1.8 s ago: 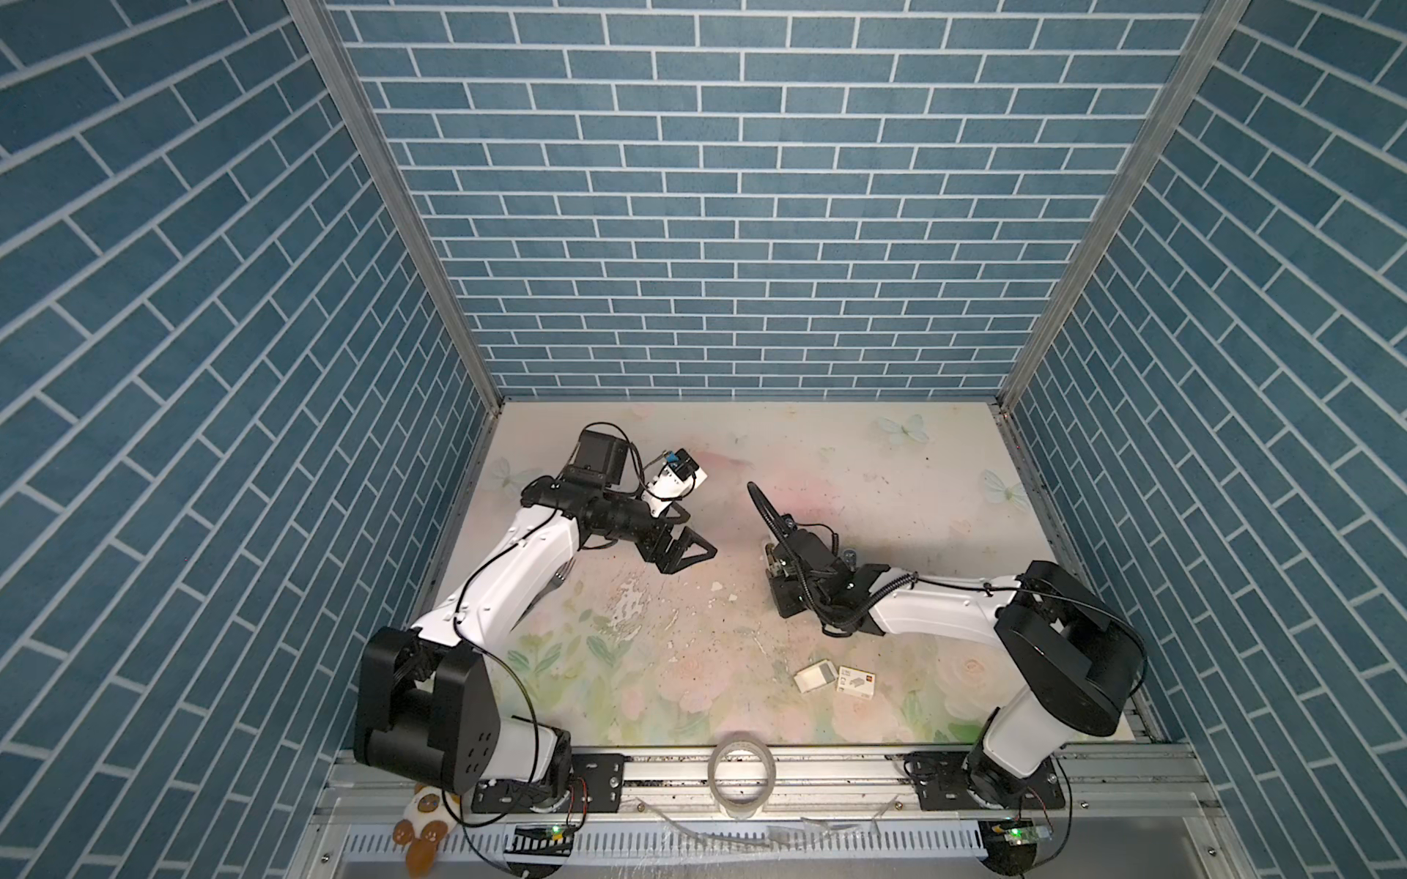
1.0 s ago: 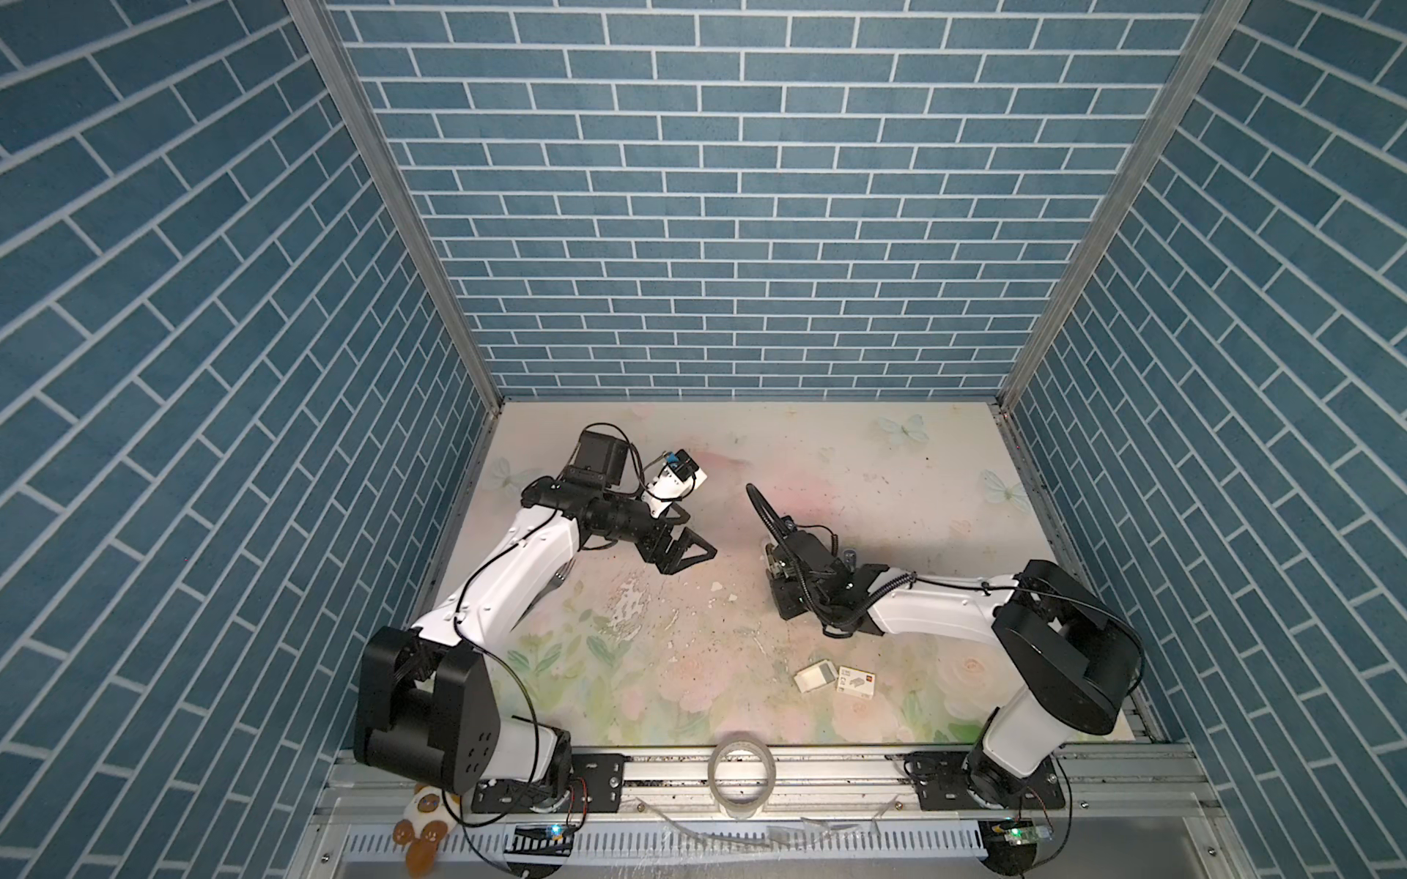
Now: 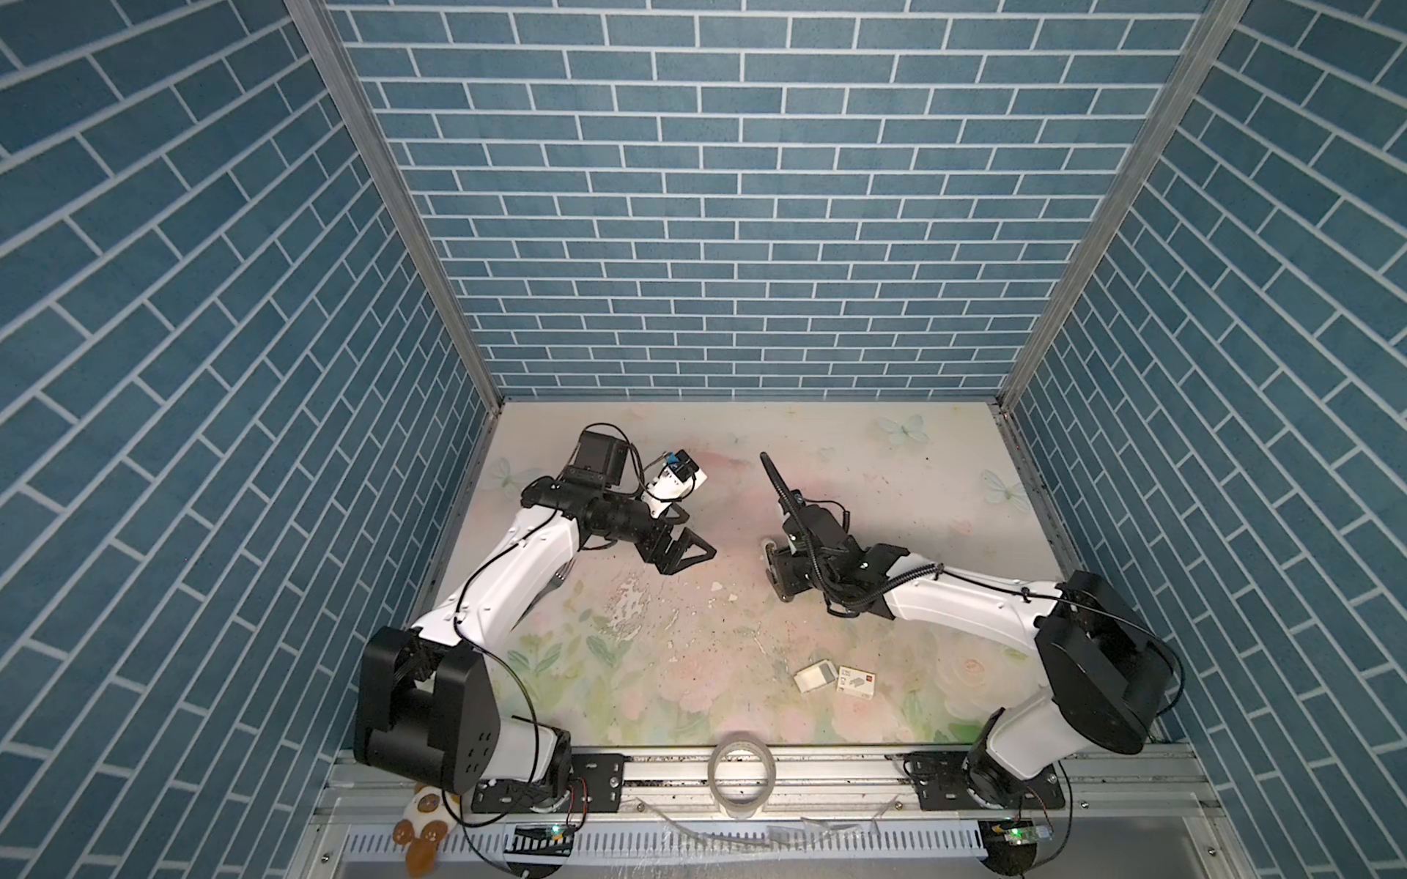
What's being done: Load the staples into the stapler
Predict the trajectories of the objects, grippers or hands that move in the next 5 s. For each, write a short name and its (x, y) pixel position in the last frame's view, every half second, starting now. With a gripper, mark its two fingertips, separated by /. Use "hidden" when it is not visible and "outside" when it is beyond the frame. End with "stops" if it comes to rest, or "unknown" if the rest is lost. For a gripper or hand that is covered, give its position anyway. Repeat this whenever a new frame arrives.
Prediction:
robot's right gripper: (774, 561)/(793, 554) (771, 574)/(792, 566) (807, 600)/(822, 594) (808, 671)/(820, 666) (818, 682)/(828, 677) (814, 679)/(823, 674) (811, 676)/(823, 670) (813, 679)/(827, 671) stops

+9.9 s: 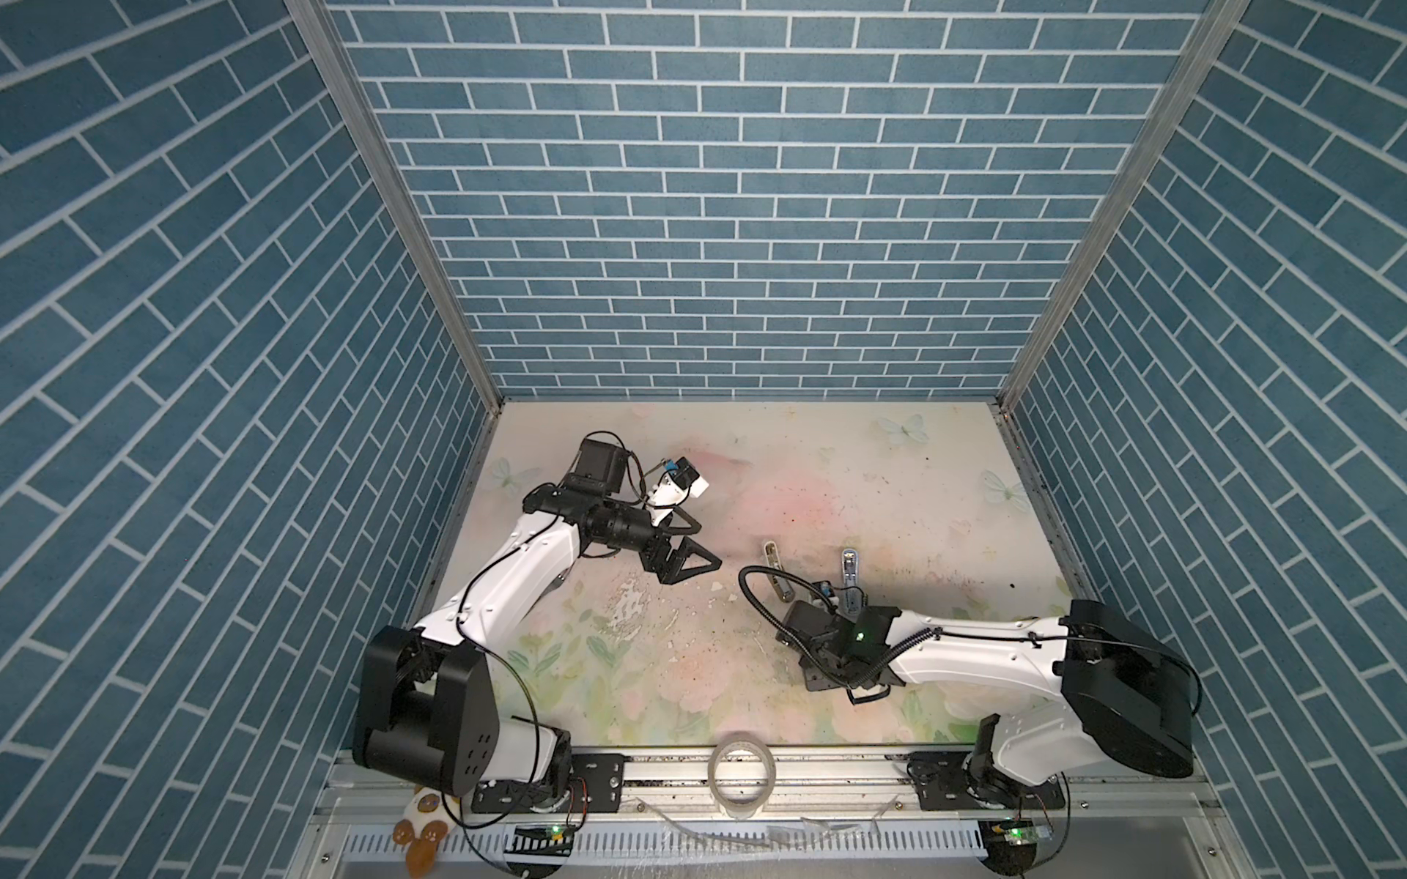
robot's right gripper: (817, 665)/(829, 663) (819, 663)/(831, 662) (820, 660)/(831, 658) (820, 659)/(831, 657) (819, 657)/(832, 657) (821, 655)/(835, 655) (823, 655)/(835, 655) (825, 655)/(831, 654) (824, 646)/(830, 645) (836, 603)/(841, 603) (847, 574)/(852, 574)

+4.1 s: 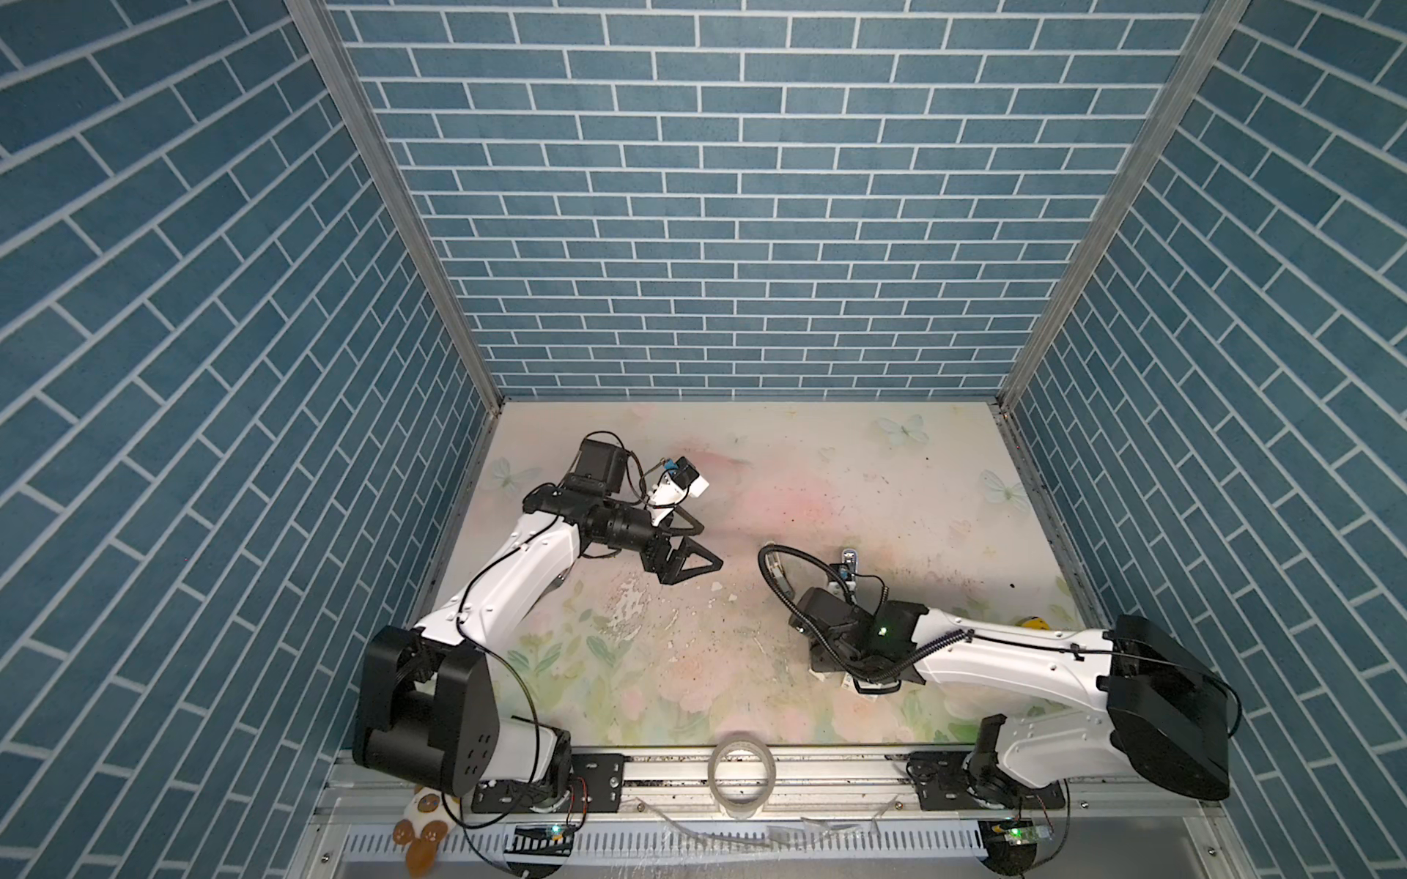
robot's right gripper: (825, 642)/(831, 642) (840, 594)/(846, 594) (847, 577)/(853, 577) (853, 584)/(858, 584) (849, 581)/(854, 581) (851, 586)/(856, 587) (850, 589)/(856, 589) (850, 590)/(855, 590) (848, 591)/(856, 591) (847, 593)/(860, 593) (850, 573)/(865, 573)

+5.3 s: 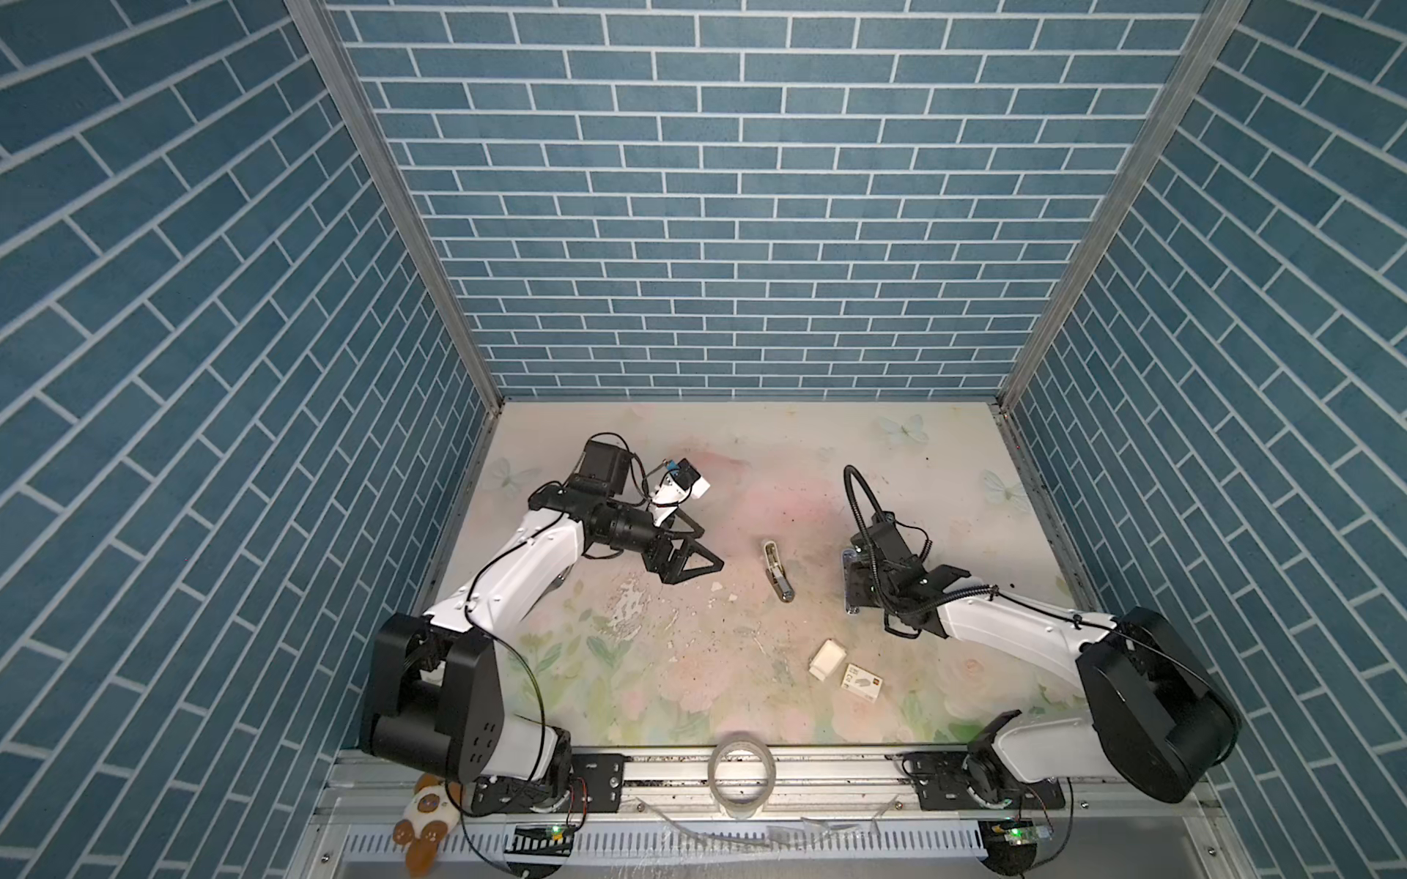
robot's left gripper: (703, 533)/(721, 565) (703, 533)/(721, 565) (703, 533)/(721, 565) (703, 533)/(721, 565) (703, 533)/(721, 565) (703, 533)/(721, 565) (700, 532)/(717, 567) (684, 512)/(702, 550) (681, 520)/(697, 558) (682, 523)/(696, 562) (670, 520)/(686, 558)
robot's right gripper: (855, 577)/(871, 578) (850, 572)/(866, 573) (849, 576)/(864, 577) (849, 578)/(864, 579) (851, 583)/(865, 584) (852, 582)/(868, 583) (807, 564)/(828, 560) (766, 584)/(790, 573) (763, 582)/(785, 570) (765, 582)/(779, 573) (754, 589)/(764, 581)

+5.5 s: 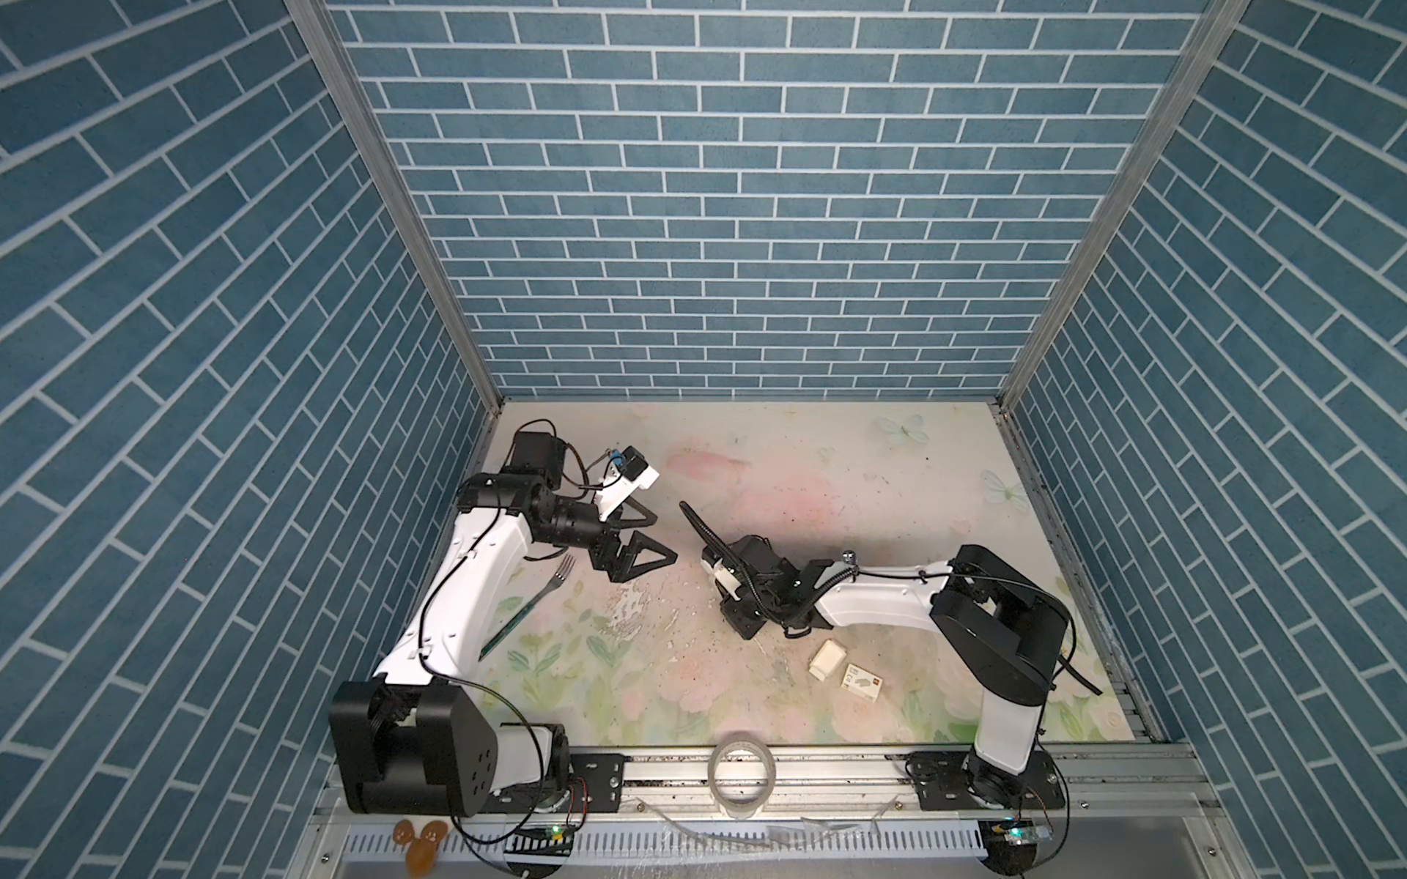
robot's left gripper: (656, 520)/(674, 557) (654, 520)/(673, 558) (665, 515)/(681, 545) (680, 522)/(693, 547) (687, 523)/(698, 548) (691, 541)/(702, 565) (690, 544)/(700, 568) (692, 531)/(703, 555) (692, 531)/(703, 554) (687, 540)/(698, 564) (679, 558)/(687, 584)
robot's right gripper: (722, 613)/(734, 600) (723, 614)/(745, 591) (761, 639)/(770, 636) (743, 641)/(750, 641) (749, 628)/(756, 628) (754, 617)/(761, 618) (766, 614)/(772, 615) (747, 640)/(753, 641) (743, 626)/(749, 627) (747, 617)/(754, 618) (769, 610)/(775, 612)

